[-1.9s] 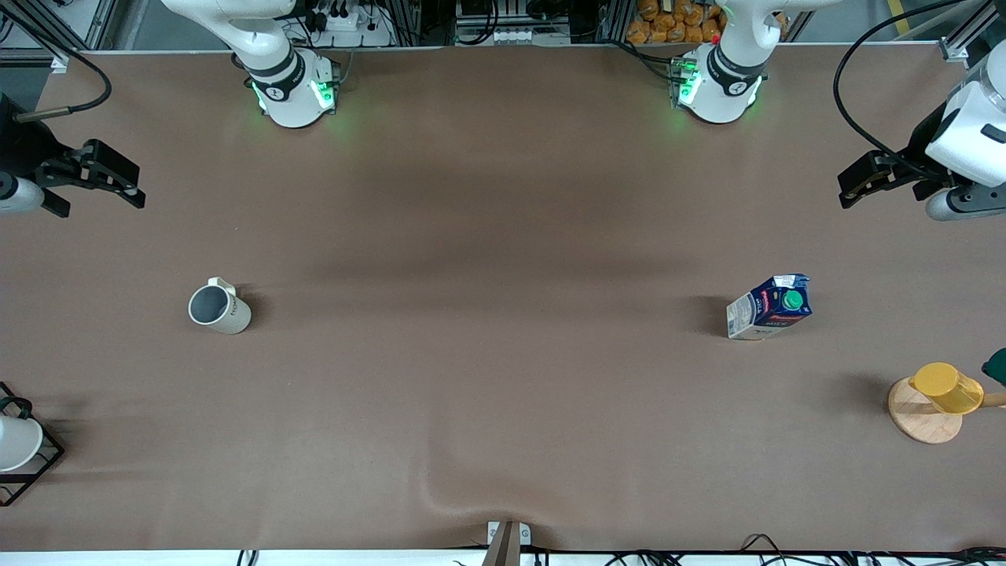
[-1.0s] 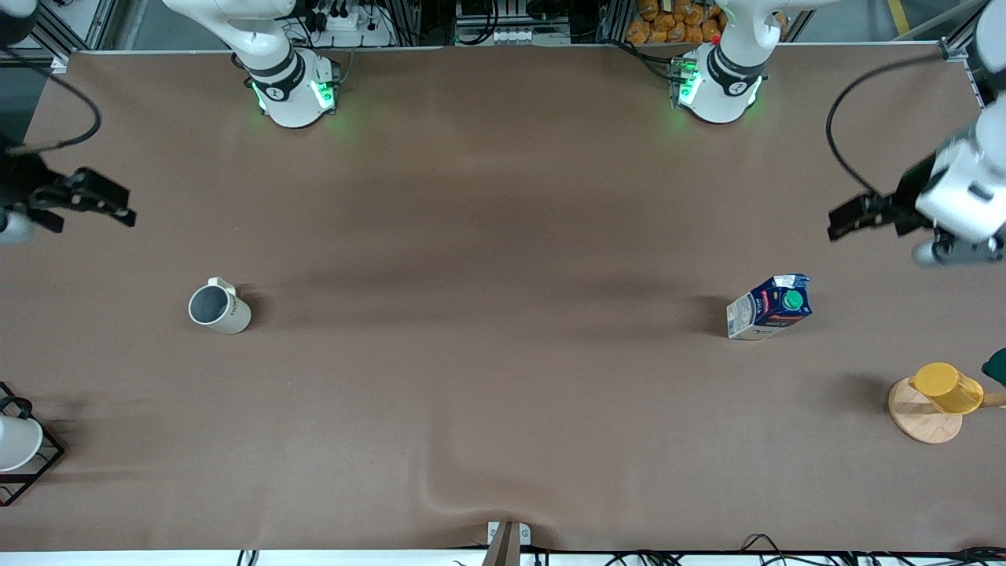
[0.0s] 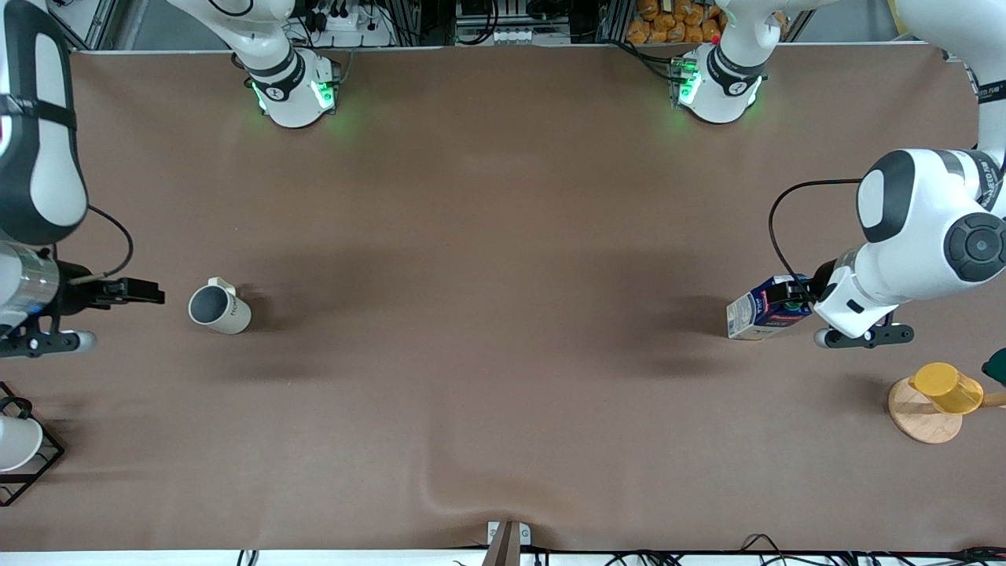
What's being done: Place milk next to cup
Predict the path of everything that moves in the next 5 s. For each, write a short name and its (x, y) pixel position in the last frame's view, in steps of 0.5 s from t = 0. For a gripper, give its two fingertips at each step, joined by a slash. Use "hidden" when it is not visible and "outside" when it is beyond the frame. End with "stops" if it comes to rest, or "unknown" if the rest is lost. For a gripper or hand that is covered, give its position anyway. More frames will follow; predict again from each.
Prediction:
grey mug: (220, 307) (220, 307) (220, 307) (221, 307) (225, 310) (250, 309) (320, 303) (403, 298) (480, 294) (498, 294) (497, 294)
blue and white milk carton: (769, 308) (769, 308) (769, 308) (769, 309) (771, 311) (767, 307) (755, 292) (743, 281) (732, 272) (732, 272) (724, 267)
robot's left gripper: (772, 299)/(821, 295) (769, 300)/(818, 296) (765, 301)/(812, 297) (773, 301)/(799, 299) (778, 305)/(798, 304) (779, 296)/(801, 296) (764, 273)/(787, 275) (749, 261)/(772, 263) (747, 257)/(770, 260) stops
robot's right gripper: (110, 303)/(160, 298) (138, 323)/(185, 318) (146, 334)/(189, 324) (161, 328)/(193, 317) (188, 322)/(201, 317) (212, 313)/(214, 313) (301, 301)/(303, 301) (404, 287)/(406, 288) (460, 281)/(462, 282) (481, 279)/(484, 281) (463, 276)/(488, 295)

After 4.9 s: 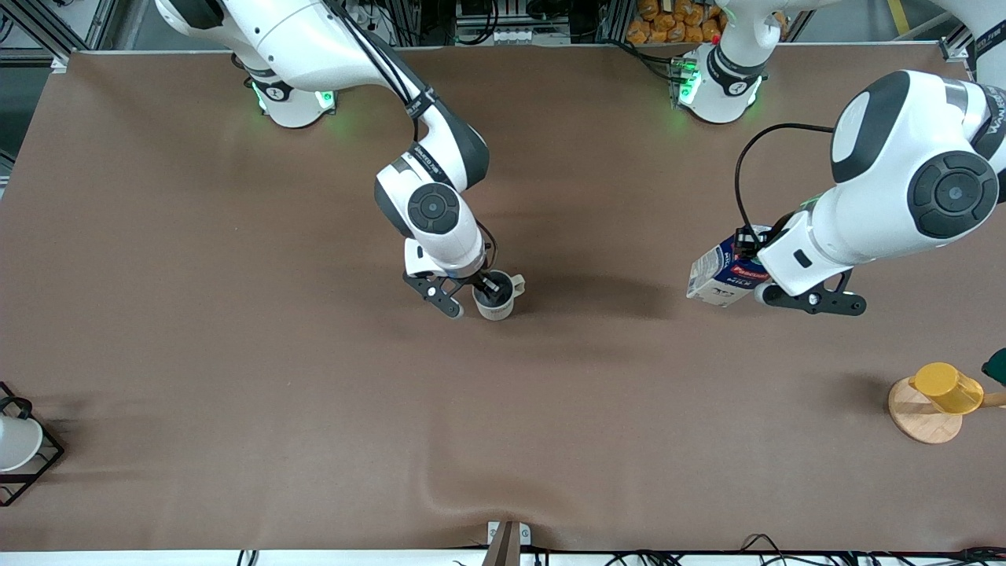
blue and white milk carton: (728, 269) (683, 249) (602, 215) hidden hidden hidden (497, 233) stops
robot's left gripper: (743, 253)/(766, 256) (699, 234)/(722, 237) (595, 195)/(616, 195) (521, 198)/(541, 196) (492, 213)/(510, 210) (488, 221)/(507, 218) (489, 223)/(508, 220) (475, 225)/(515, 219) (502, 213)/(554, 204) (689, 248)/(746, 231) (786, 236)/(848, 222)
robot's right gripper: (467, 276)/(489, 293) (422, 274)/(458, 301) (314, 292)/(358, 309) (195, 307)/(241, 312) (92, 279)/(145, 281) (58, 225)/(121, 216) (75, 238)/(136, 230) (100, 234)/(162, 229) (92, 234)/(157, 230) stops

